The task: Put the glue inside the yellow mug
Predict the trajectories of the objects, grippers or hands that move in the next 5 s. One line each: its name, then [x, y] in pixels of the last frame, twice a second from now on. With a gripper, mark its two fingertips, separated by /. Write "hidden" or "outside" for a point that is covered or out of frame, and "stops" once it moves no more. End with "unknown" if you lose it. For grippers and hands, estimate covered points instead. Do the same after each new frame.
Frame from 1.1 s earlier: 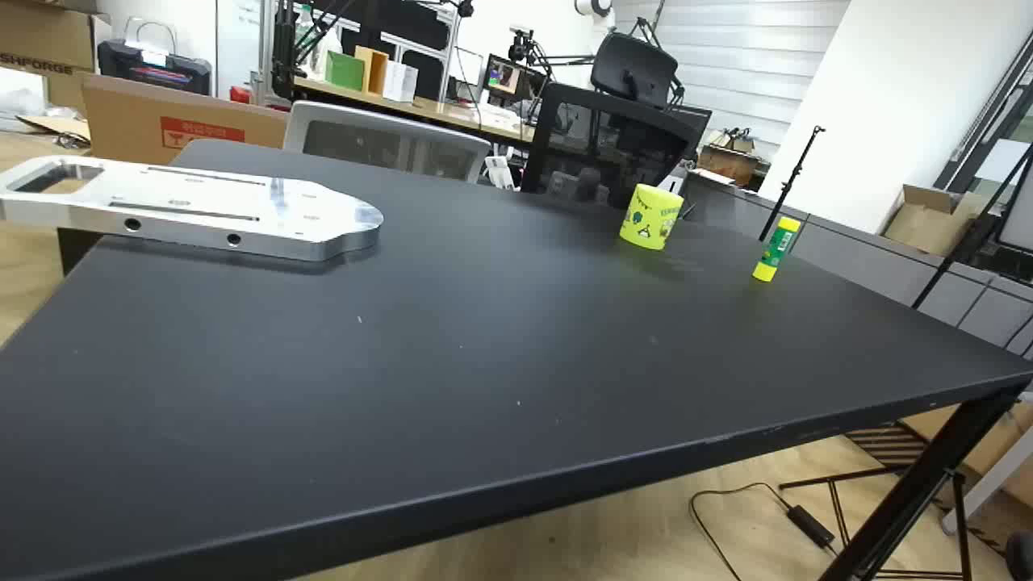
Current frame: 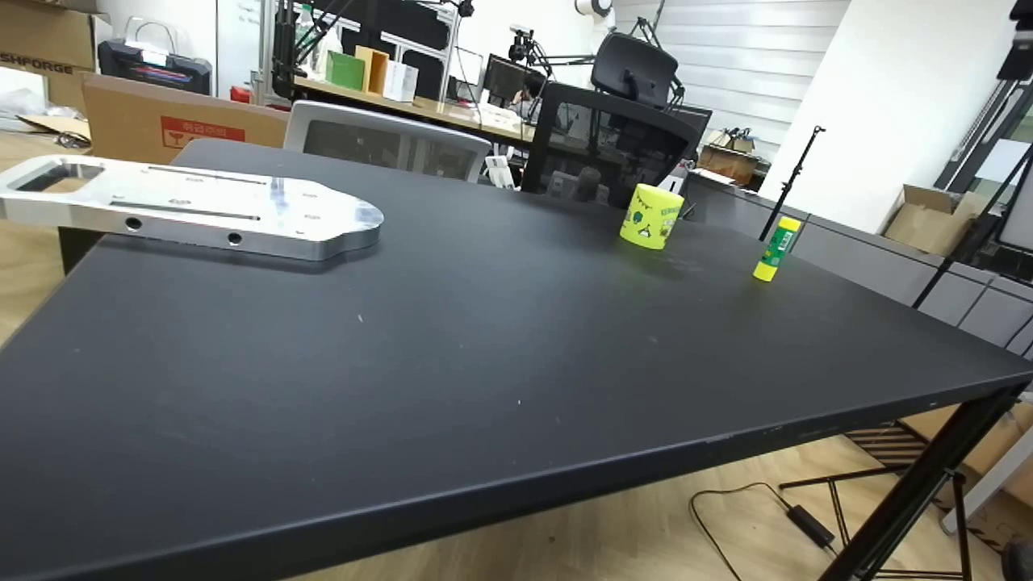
green and yellow glue stick: [776, 249] [776, 249] [776, 249] [776, 249] [776, 249] [776, 249] [776, 249] [780, 250] [783, 235] [781, 203] [778, 163]
gripper: outside/[1011, 79] [946, 155]/[908, 148] [871, 173]/[825, 164] [838, 197]/[789, 188] [820, 212]/[769, 202] [822, 227]/[771, 216] [824, 233]/[773, 222] [814, 241]/[780, 233] [805, 240]/[786, 235] [798, 191]/[780, 187] [797, 149]/[779, 145]

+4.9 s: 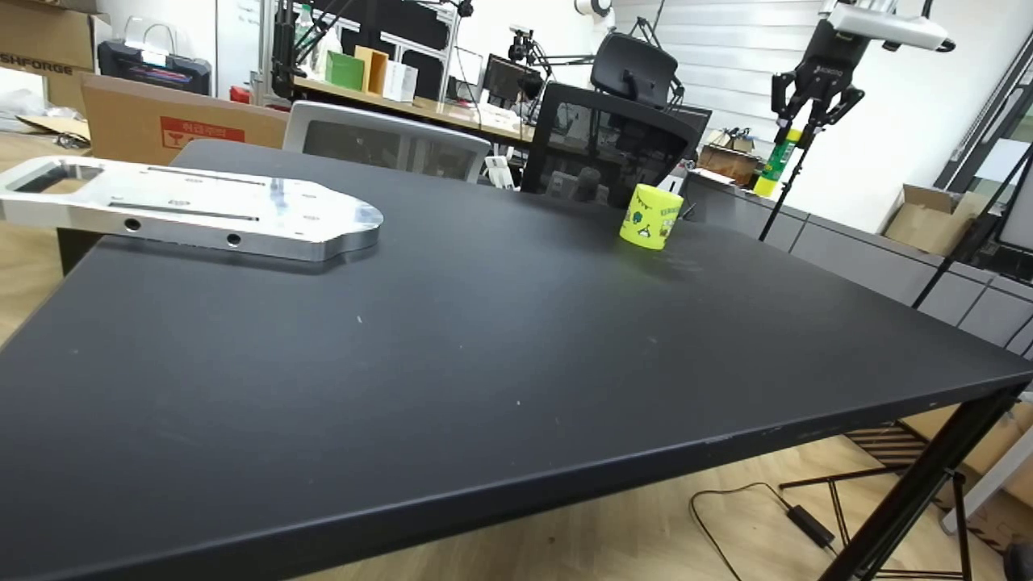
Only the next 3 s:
green and yellow glue stick: [778, 163] [778, 164] [745, 152] [706, 151] [676, 159] [665, 170] [662, 192]
gripper: [797, 149]/[779, 145] [798, 150]/[779, 146] [763, 135]/[746, 131] [719, 135]/[703, 132] [690, 143]/[674, 138] [681, 156]/[665, 151] [678, 178]/[662, 173]

